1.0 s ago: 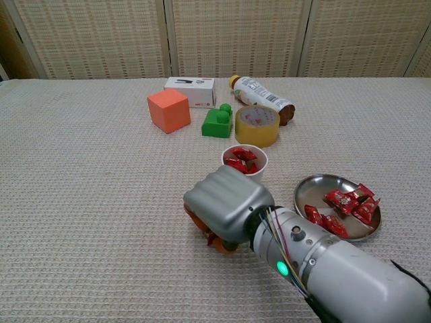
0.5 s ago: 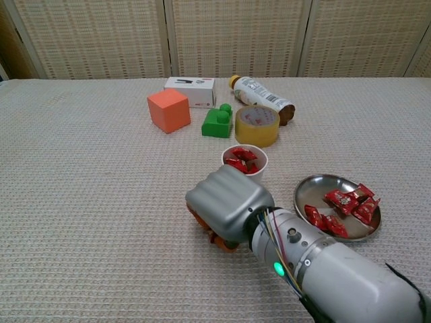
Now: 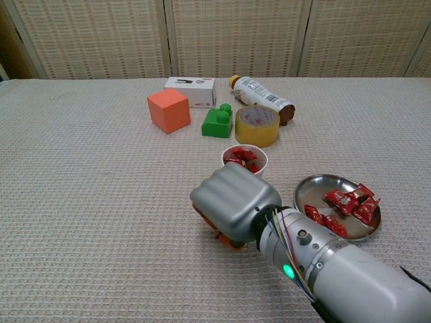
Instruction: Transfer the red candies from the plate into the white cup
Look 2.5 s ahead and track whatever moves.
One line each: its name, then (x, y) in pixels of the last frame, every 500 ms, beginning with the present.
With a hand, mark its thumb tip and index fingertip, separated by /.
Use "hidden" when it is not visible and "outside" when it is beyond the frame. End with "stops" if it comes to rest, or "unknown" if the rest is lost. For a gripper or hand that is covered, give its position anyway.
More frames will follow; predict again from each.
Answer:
red wrapped candy: (222, 231) (227, 185) (243, 148) (247, 156) (251, 159) (252, 159)
right robot hand: (222, 238)/(216, 229) (224, 192)/(221, 182) (240, 157)/(235, 145) (248, 160)/(231, 130) (313, 170)/(281, 104) (409, 188)/(374, 106)

